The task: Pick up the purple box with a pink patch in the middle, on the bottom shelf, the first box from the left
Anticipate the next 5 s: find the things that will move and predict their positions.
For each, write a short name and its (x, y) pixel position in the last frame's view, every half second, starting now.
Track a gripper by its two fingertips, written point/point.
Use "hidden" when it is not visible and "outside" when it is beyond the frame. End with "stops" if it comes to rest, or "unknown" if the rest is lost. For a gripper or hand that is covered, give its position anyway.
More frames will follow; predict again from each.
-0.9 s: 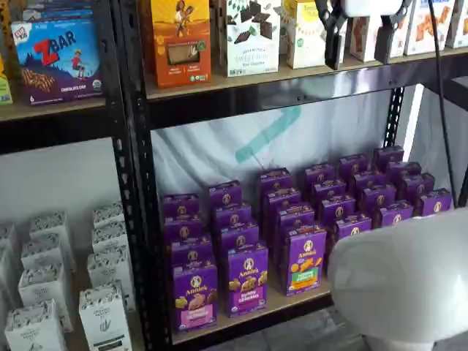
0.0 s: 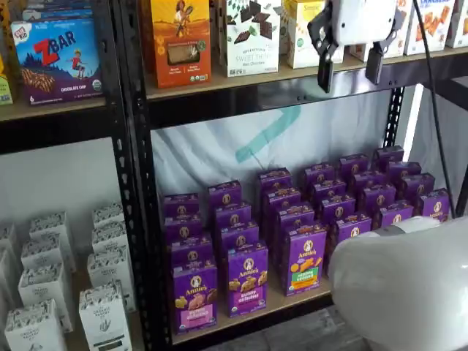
white gripper with black fingers: (327, 93)/(376, 85) (321, 127)/(366, 117) (311, 162)/(354, 154) (298, 191)/(339, 182) (286, 219)/(323, 211) (268, 246)/(304, 237) (255, 261)/(290, 253) (243, 270)/(277, 262) (232, 274)/(266, 265) (225, 272)/(258, 264) (219, 270)/(251, 262)

